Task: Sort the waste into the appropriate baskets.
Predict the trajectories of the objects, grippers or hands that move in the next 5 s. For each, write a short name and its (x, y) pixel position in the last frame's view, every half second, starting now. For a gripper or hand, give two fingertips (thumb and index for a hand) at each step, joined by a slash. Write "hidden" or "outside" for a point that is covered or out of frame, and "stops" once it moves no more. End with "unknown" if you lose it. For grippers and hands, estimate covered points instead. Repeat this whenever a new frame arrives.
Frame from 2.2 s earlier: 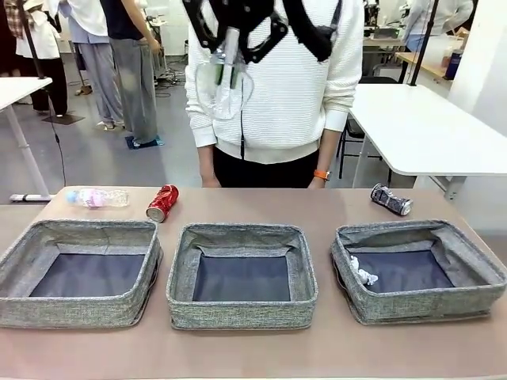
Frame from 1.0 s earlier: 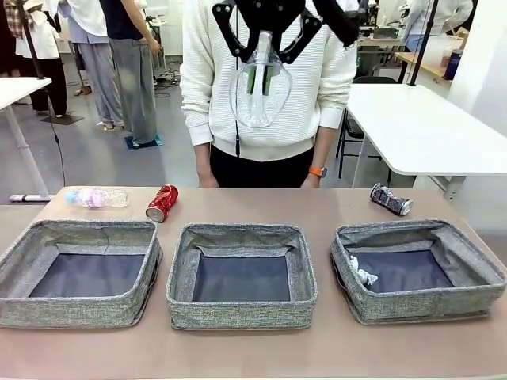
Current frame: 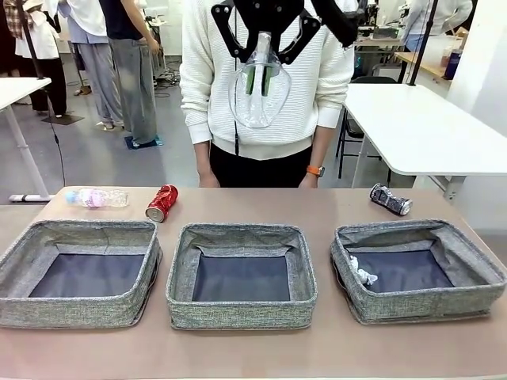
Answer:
clear plastic bag: (260, 86) (260, 86) (260, 86) (260, 86) (196, 134) (131, 183) (89, 223) (80, 253) (71, 283) stops
hand on the left: (217, 196)/(212, 206) (195, 159)/(189, 175) (157, 177)/(121, 196) (158, 177)/(121, 195) (158, 179)/(122, 196) (157, 180)/(122, 197) (159, 181)/(128, 196) (165, 180)/(144, 193) (171, 179)/(159, 191) (179, 186)/(170, 197) (187, 193)/(180, 204)
hand on the right: (298, 198)/(302, 209) (295, 198)/(299, 209) (298, 196)/(302, 207) (295, 196)/(299, 207) (295, 196)/(299, 207) (295, 196)/(299, 207) (293, 196)/(297, 207) (290, 196)/(294, 207) (287, 196)/(291, 207) (284, 196)/(288, 207) (281, 197)/(285, 208)
robot's right gripper: (263, 92)/(252, 90) (263, 92)/(252, 90) (263, 92)/(252, 90) (263, 92)/(252, 90) (172, 169)/(163, 169) (122, 209)/(114, 210) (64, 209)/(56, 211) (98, 204)/(60, 214) (107, 199)/(68, 208) (143, 193)/(102, 198) (284, 154)/(246, 133)

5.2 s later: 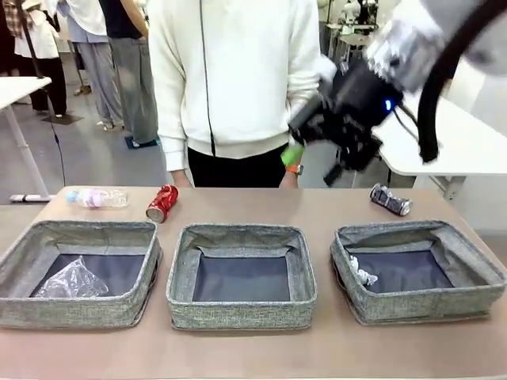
hand on the left: (190, 196)/(185, 207) (190, 197)/(185, 207) (205, 196)/(200, 207) (208, 196)/(203, 207) (209, 195)/(204, 206) (210, 193)/(204, 204) (205, 181)/(192, 194) (198, 167)/(176, 180) (196, 161)/(171, 175) stops
hand on the right: (280, 197)/(284, 208) (282, 197)/(286, 208) (289, 198)/(293, 209) (296, 198)/(300, 209) stops
robot's left gripper: outside outside outside outside outside outside outside outside outside (83, 181)/(60, 200) (130, 192)/(99, 189)
robot's right gripper: (324, 182)/(285, 161) (316, 164)/(280, 139) (466, 136)/(476, 73) outside outside stops

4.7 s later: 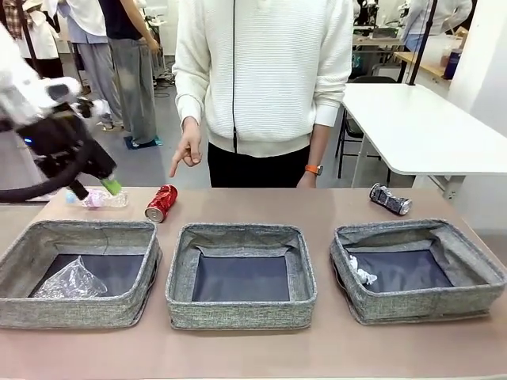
crushed red can: (162, 203) (162, 203) (162, 203) (162, 203) (162, 204) (160, 202) (158, 199) (156, 196) (130, 184) (119, 193) (164, 153)
hand on the left: (196, 161)/(170, 177) (197, 163)/(172, 178) (198, 164)/(173, 179) (198, 165)/(174, 179) (199, 166)/(174, 181) (200, 166)/(175, 181) (201, 165)/(177, 180) (202, 164)/(179, 180) (205, 184)/(193, 194) (194, 193)/(187, 204) (193, 196)/(186, 207)
hand on the right: (297, 196)/(301, 207) (297, 197)/(301, 208) (297, 198)/(301, 209) (297, 198)/(301, 210) (297, 199)/(301, 210) (297, 198)/(301, 209) (296, 198)/(300, 209) (295, 197)/(299, 208) (286, 196)/(290, 207) (280, 194)/(284, 205) (281, 194)/(285, 205)
robot's left gripper: (117, 192)/(88, 196) (124, 196)/(94, 194) (151, 192)/(123, 189) (167, 196)/(141, 194) (172, 207)/(148, 207) (167, 212)/(162, 212) (166, 211)/(165, 211) (165, 208)/(163, 208) (146, 200)/(143, 200) (139, 206)/(137, 207) (172, 199)/(169, 200)

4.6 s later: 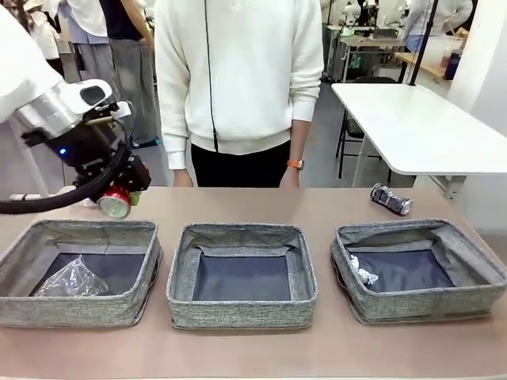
crushed red can: (118, 196) (176, 142) (234, 89) (227, 76) (230, 78) (230, 78) (230, 78) (230, 78) (229, 81) (231, 157) (240, 251)
hand on the left: (191, 195)/(185, 205) (193, 197)/(187, 207) (195, 199)/(189, 209) (207, 199)/(200, 209) (213, 198)/(206, 208) (215, 195)/(208, 206) (226, 181)/(218, 195) (242, 173)/(229, 191) (246, 180)/(227, 200) stops
hand on the right: (280, 194)/(284, 205) (282, 194)/(286, 205) (284, 193)/(288, 204) (292, 194)/(296, 206) stops
robot's left gripper: (140, 205)/(137, 206) (193, 187)/(190, 188) (249, 113)/(244, 115) (244, 105)/(239, 106) (245, 105)/(240, 107) (245, 105)/(240, 107) (245, 105)/(240, 107) (245, 105)/(240, 107) (245, 105)/(240, 107) (242, 183)/(237, 183) (248, 259)/(245, 260)

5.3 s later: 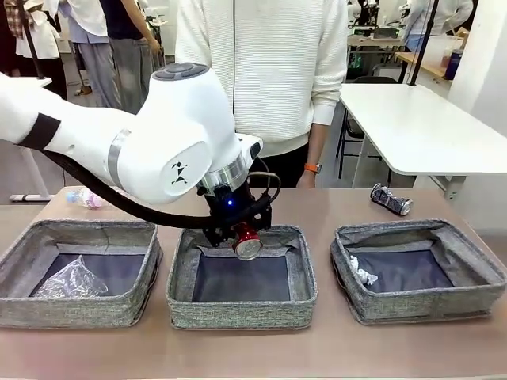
crushed red can: (246, 237) (249, 269) (252, 276) (256, 277) (259, 279) stops
hand on the left: (245, 180)/(227, 200) (226, 181)/(211, 198) (215, 186)/(204, 200) (207, 191)/(198, 203) (199, 196)/(193, 207) (191, 199)/(185, 210) (193, 199)/(186, 210) (201, 199)/(195, 210) (205, 199)/(199, 210) (193, 170)/(193, 177) (156, 162)/(139, 174)
hand on the right: (296, 196)/(300, 207) (295, 196)/(299, 207) (290, 195)/(294, 206) (285, 195)/(288, 206) (279, 194)/(283, 205) (279, 197)/(283, 208) (280, 198)/(284, 209) (288, 199)/(292, 211) stops
robot's left gripper: (251, 242)/(246, 244) (257, 246)/(237, 252) (270, 237)/(230, 248) (311, 209)/(269, 228) (172, 107)/(158, 153) outside outside stops

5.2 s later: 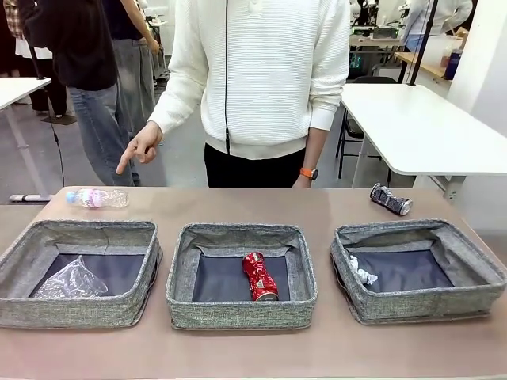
clear plastic bottle with blue cap: (98, 198) (98, 198) (98, 198) (98, 198) (98, 198) (98, 198) (98, 198) (94, 201) (91, 203) stops
robot's left gripper: outside outside (37, 181)/(29, 179) (57, 192)/(58, 164) (51, 202)/(54, 174) (57, 189)/(67, 168) (68, 194)/(78, 176) (95, 208)/(103, 189) (96, 210)/(104, 192) (98, 211)/(106, 194) (99, 210)/(105, 198)

